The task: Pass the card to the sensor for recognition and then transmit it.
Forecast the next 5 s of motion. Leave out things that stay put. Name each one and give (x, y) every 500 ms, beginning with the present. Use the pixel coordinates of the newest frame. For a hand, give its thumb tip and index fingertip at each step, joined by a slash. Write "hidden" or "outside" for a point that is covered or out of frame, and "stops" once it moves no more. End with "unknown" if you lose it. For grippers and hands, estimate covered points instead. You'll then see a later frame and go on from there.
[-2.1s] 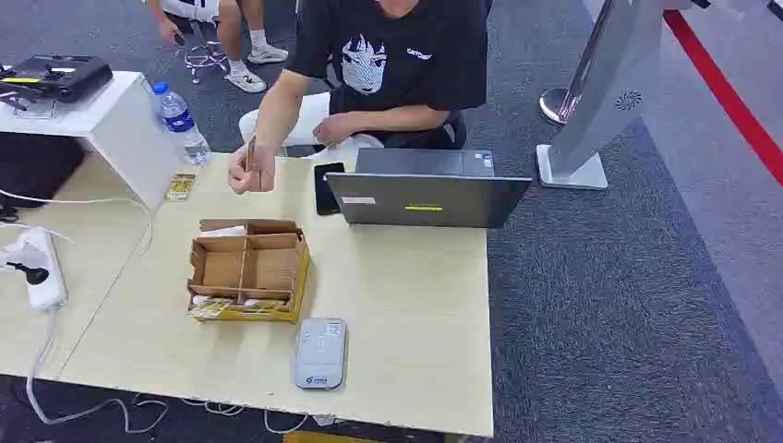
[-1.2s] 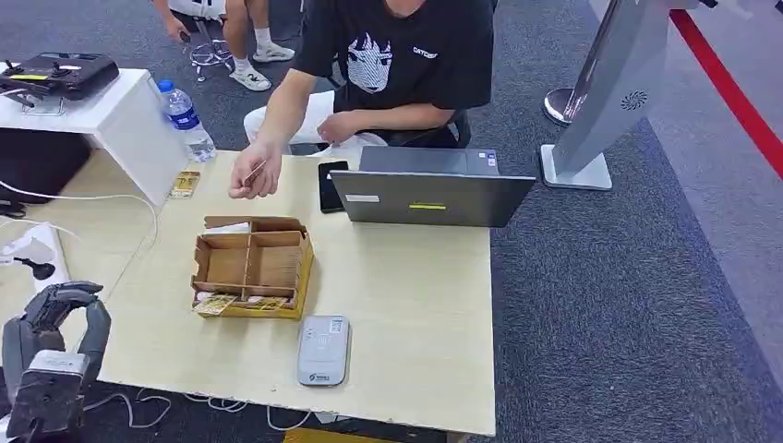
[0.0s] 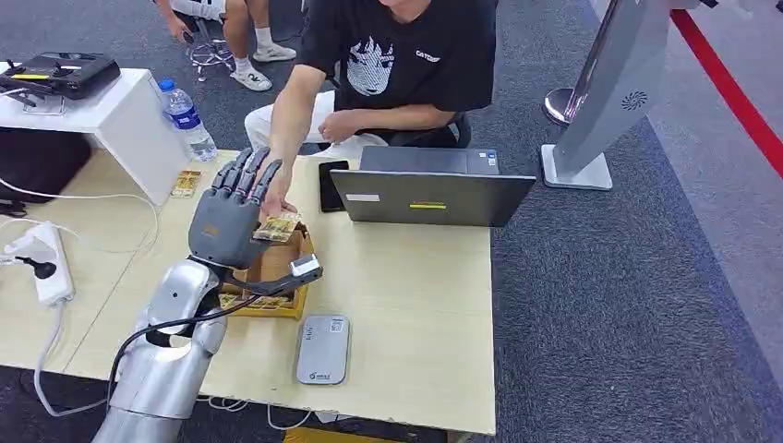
yellow card: (276, 228) (272, 217) (267, 228) (292, 286) (317, 345) (320, 356) (323, 367) (314, 346) (285, 277) (254, 218) (224, 182)
robot hand: (266, 235)/(279, 162) (261, 223)/(268, 206) (257, 234)/(266, 219) (283, 292)/(292, 278) (310, 350)/(319, 337) (313, 360)/(323, 347) (316, 370)/(326, 358) (307, 350)/(317, 339) (275, 284)/(285, 271) (253, 246)/(261, 222) (251, 258)/(260, 207)
human hand on the left: (270, 215)/(262, 217) (263, 202)/(248, 199) (228, 148)/(220, 147) (250, 177)/(223, 186) (273, 207)/(226, 225) (261, 184)/(227, 194) (248, 162)/(227, 163) (256, 159)/(250, 162) (275, 187)/(282, 202) (259, 194)/(264, 207) (232, 165)/(225, 169)

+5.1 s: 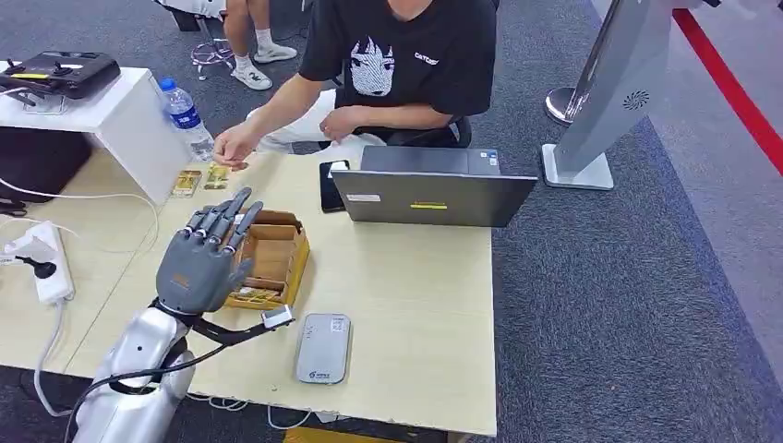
yellow card: (218, 175) (184, 183) (181, 188) (180, 187) (181, 185) stops
robot hand: (251, 261)/(259, 204) (261, 300)/(282, 249) (259, 307)/(281, 253) (250, 314)/(262, 253) (245, 311)/(248, 246) (246, 311)/(250, 246) (246, 312)/(250, 247) (252, 317)/(258, 252) (264, 321)/(270, 256) (261, 319)/(264, 255) (257, 318)/(259, 253)
human hand on the left: (226, 159)/(218, 162) (193, 170)/(180, 175) (195, 184)/(175, 189) (193, 188)/(180, 199) (193, 188)/(182, 197) (209, 189)/(190, 198) (272, 198)/(229, 214) (272, 220)/(250, 235) stops

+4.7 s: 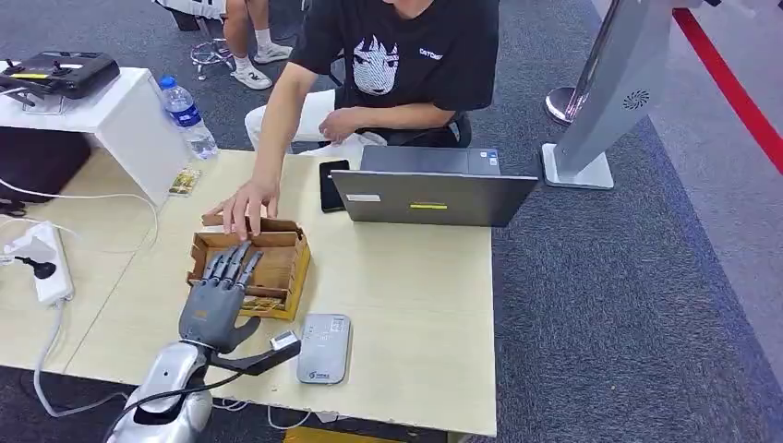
yellow card: (259, 303) (258, 303) (258, 303) (258, 303) (258, 302) (258, 301) (243, 244) (229, 186) hidden hidden hidden
robot hand: (258, 318)/(261, 253) (256, 318)/(259, 252) (256, 318)/(258, 252) (256, 318)/(258, 252) (253, 313)/(258, 269) (251, 307)/(258, 287) (237, 248)/(242, 235) (223, 194)/(225, 178) (227, 212)/(221, 167) (231, 230)/(217, 157) (229, 229)/(199, 157)
human hand on the left: (273, 218)/(256, 235) (273, 218)/(255, 235) (273, 218)/(254, 235) (273, 218)/(254, 235) (273, 218)/(255, 235) (274, 218)/(256, 235) (250, 188)/(237, 210) (223, 157)/(215, 182) (210, 151)/(200, 165) (198, 146)/(185, 149) (196, 176)/(180, 179)

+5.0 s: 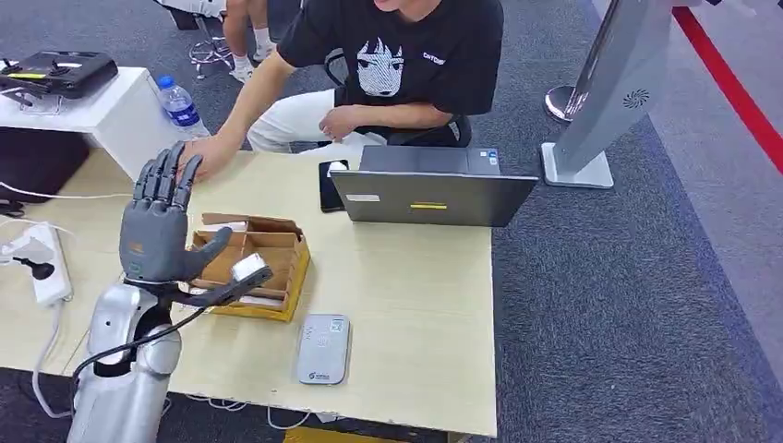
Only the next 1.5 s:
human hand on the left: (196, 176)/(180, 179) (220, 163)/(207, 165) (245, 150)/(233, 151) (264, 140)/(254, 140)

